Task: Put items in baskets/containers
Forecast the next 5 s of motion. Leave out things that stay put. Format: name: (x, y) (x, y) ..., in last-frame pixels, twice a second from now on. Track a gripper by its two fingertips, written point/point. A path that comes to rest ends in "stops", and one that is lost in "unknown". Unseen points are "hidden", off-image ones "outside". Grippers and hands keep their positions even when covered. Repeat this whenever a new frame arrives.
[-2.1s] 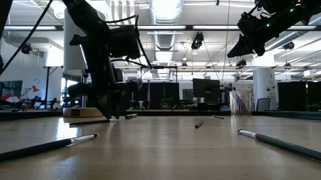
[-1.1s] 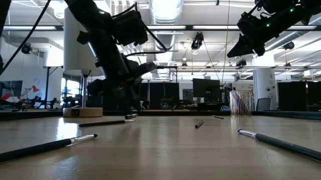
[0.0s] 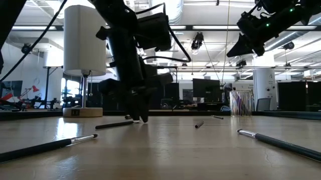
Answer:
thin black makeup brush: (119, 125) (145, 92) (172, 60) (181, 47) (185, 37) (190, 28) (196, 34) (211, 54) (232, 78) (240, 93) (240, 97)
robot's left gripper: (135, 127)/(142, 127) (136, 115)/(136, 115) (173, 57)/(173, 57) (182, 19)/(182, 19) (184, 10)/(184, 10) (184, 10)/(184, 10) (184, 11)/(184, 11) (182, 18)/(184, 13) (182, 20)/(184, 15) (183, 22)/(185, 17) (183, 23)/(185, 18)
robot's right gripper: (227, 56)/(227, 56) (227, 56)/(227, 56) (226, 54)/(226, 54) (220, 24)/(220, 25) (202, 9)/(199, 21) (186, 12)/(184, 22) (186, 14)/(186, 14) (207, 44)/(207, 45) (227, 68)/(227, 68) (232, 81)/(232, 81) (233, 83)/(235, 83)

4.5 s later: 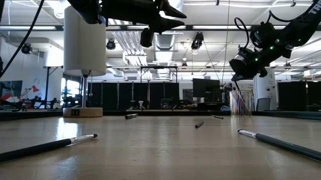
thin black makeup brush: (240, 93) (240, 97) (241, 102) stops
robot's left gripper: (183, 22)/(185, 17) (183, 23)/(185, 18) (182, 29)/(184, 24) (181, 34)/(182, 33) (181, 35)/(181, 35) (181, 39)/(181, 39) (180, 41)/(180, 41) (179, 47)/(179, 47) stops
robot's right gripper: (232, 81)/(232, 81) (233, 83)/(235, 83) (237, 76)/(239, 77) (237, 70)/(237, 70) (254, 74)/(254, 74) (291, 93)/(293, 95) (312, 106)/outside outside outside outside (312, 117)/(312, 117)

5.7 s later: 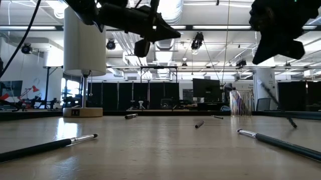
black makeup brush with silver ferrule: (277, 104) (261, 122) (265, 122) (267, 122) (271, 122) hidden hidden hidden hidden hidden hidden
robot's left gripper: (179, 35)/(179, 35) (178, 27)/(181, 18) (178, 26)/(181, 18) (179, 25)/(180, 19) (176, 33)/(178, 28) (175, 35)/(177, 30) (181, 2)/outside outside outside outside outside
robot's right gripper: (254, 63)/(254, 63) (237, 29)/(237, 29) (254, 88)/(257, 89) (239, 112)/(244, 113) (240, 121)/(242, 121) (228, 94)/(228, 94) outside outside outside outside outside

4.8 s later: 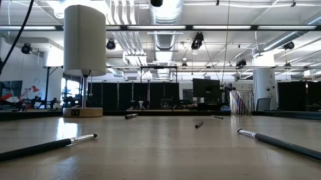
black makeup brush with silver ferrule: hidden hidden hidden hidden hidden (231, 66) (235, 80) (239, 93) (241, 100) stops
robot's left gripper: outside outside outside outside outside (183, 6)/(183, 6) (160, 17)/(160, 17) (149, 29)/(149, 29) (145, 42)/(145, 42) (129, 35)/(129, 35) (105, 45)/(105, 45)
robot's right gripper: outside outside outside outside (205, 9)/(205, 10) (226, 59)/(226, 59) (232, 77)/(232, 77) (235, 80)/(239, 80) (239, 64)/(239, 64) (233, 49)/(233, 50) (229, 46)/(229, 46)

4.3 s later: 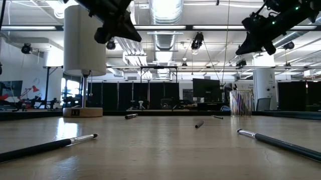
black makeup brush with silver ferrule: (44, 147) (44, 147) (44, 147) (44, 147) (44, 145) (43, 145) (43, 145) (56, 99) (72, 42) (154, 11) (188, 3)
robot's left gripper: (140, 39)/(140, 39) (117, 35)/(117, 35) (81, 75)/(86, 73) (75, 135)/(87, 134) (82, 132)/(92, 131) (110, 121)/(121, 117) (100, 146)/(106, 147) (97, 143)/(97, 143) (122, 27)/(122, 27) outside outside
robot's right gripper: (236, 54)/(236, 54) (229, 47)/(229, 47) (229, 46)/(229, 46) (229, 46)/(229, 46) (228, 44)/(228, 44) (228, 44)/(228, 44) (228, 43)/(228, 43) (228, 43)/(228, 43) (228, 41)/(228, 41) (228, 36)/(228, 37) outside/(216, 5)

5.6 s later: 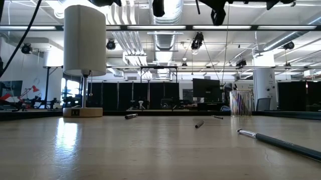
black makeup brush with silver ferrule: (197, 1) (200, 1) (212, 18) (230, 61) (234, 79) (238, 93) (242, 102) stops
robot's left gripper: outside outside outside outside (188, 0)/outside (185, 7)/(187, 3) (182, 14)/(184, 11) (179, 24)/(181, 20) (169, 49)/(171, 47) (161, 61)/(164, 59) (144, 82)/(145, 81)
robot's right gripper: outside outside (204, 6)/(204, 6) (227, 53)/(227, 53) (229, 74)/(229, 74) (229, 80)/(230, 80) (231, 78)/(235, 79) (230, 59)/(231, 60) (216, 48)/(216, 48) (212, 52)/(212, 52) (214, 62)/(214, 62)

